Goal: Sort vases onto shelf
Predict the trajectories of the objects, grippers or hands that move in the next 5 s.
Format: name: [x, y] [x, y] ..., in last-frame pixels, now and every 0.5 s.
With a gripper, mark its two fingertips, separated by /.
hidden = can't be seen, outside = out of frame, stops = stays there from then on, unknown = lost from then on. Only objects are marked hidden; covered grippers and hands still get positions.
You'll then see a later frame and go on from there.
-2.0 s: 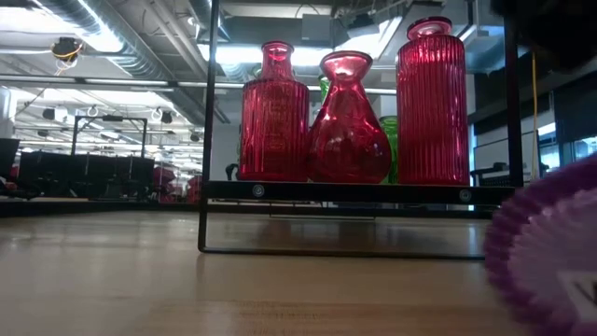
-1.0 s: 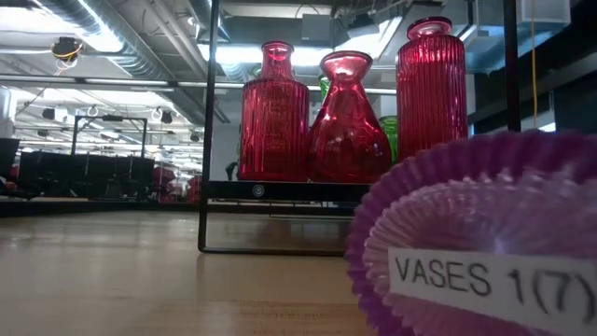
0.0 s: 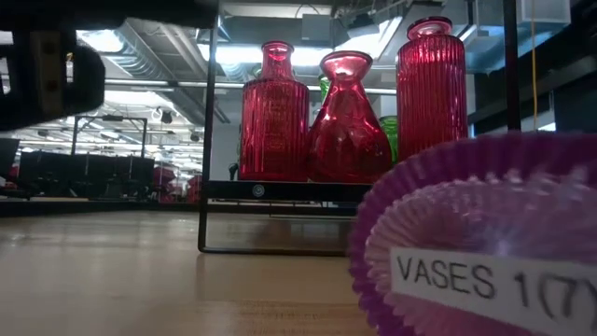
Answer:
purple glass vase: [499, 252] [493, 248] [487, 245] [480, 241] [490, 221] [497, 194] [499, 146] [509, 99] [535, 32] hidden hidden
left gripper: [216, 11]/[209, 22] [230, 53]/[219, 67] [244, 94]/[229, 111] [258, 135]/[239, 155] [315, 129]/[291, 168] [325, 136]/[300, 185] [318, 145]/[290, 195] [309, 154]/[282, 195] [278, 167]/[261, 191] [258, 153]/[243, 175] outside

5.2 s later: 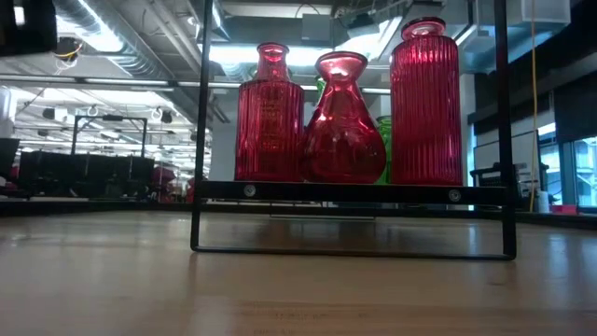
right gripper: outside [470, 43]/[499, 45] [402, 74]/[424, 79] [368, 102]/[375, 108] [361, 116]/[371, 122] [357, 119]/[369, 124] [354, 121]/[368, 125] [352, 121]/[371, 125] [352, 120]/[375, 124] [352, 116]/[374, 122] [359, 110]/[379, 116]

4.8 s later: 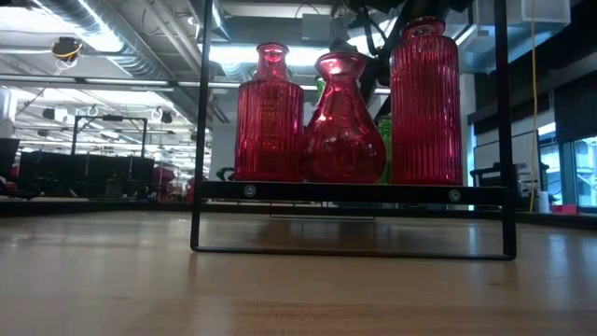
left gripper: outside outside outside outside outside outside [146, 21]/[143, 27] [153, 60]/[150, 66] [156, 76]/[153, 82] stops
right gripper: [352, 114]/[374, 121] [370, 105]/[385, 108] outside outside outside outside [512, 7]/[518, 13] [491, 35]/[496, 42] [482, 61]/[486, 68] [479, 85]/[483, 91] [479, 85]/[483, 91]

